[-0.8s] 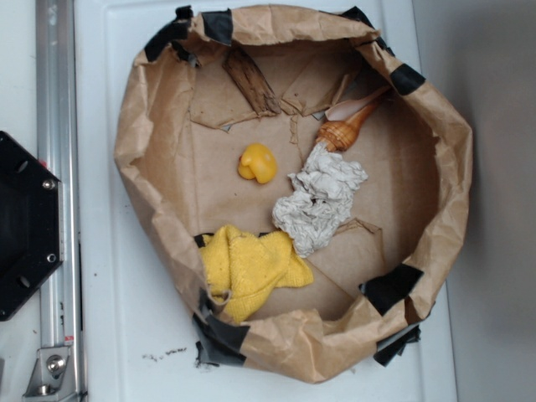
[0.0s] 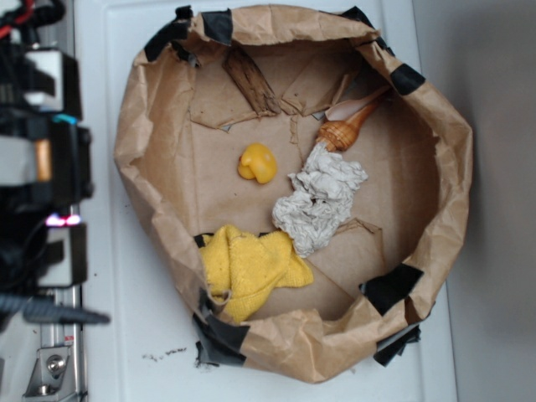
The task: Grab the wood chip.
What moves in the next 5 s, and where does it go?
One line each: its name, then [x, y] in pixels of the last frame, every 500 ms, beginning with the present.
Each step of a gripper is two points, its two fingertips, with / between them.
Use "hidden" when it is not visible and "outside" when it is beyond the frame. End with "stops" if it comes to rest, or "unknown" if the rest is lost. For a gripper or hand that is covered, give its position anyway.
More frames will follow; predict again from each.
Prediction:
black robot gripper: [74, 85]/[80, 254] [199, 46]/[159, 187] [286, 71]/[238, 185] [293, 85]/[250, 181] [275, 74]/[236, 156] [281, 65]/[243, 138] [273, 64]/[237, 131] [267, 71]/[235, 130] [259, 82]/[243, 112] [255, 82]/[245, 101] [253, 77]/[243, 97]

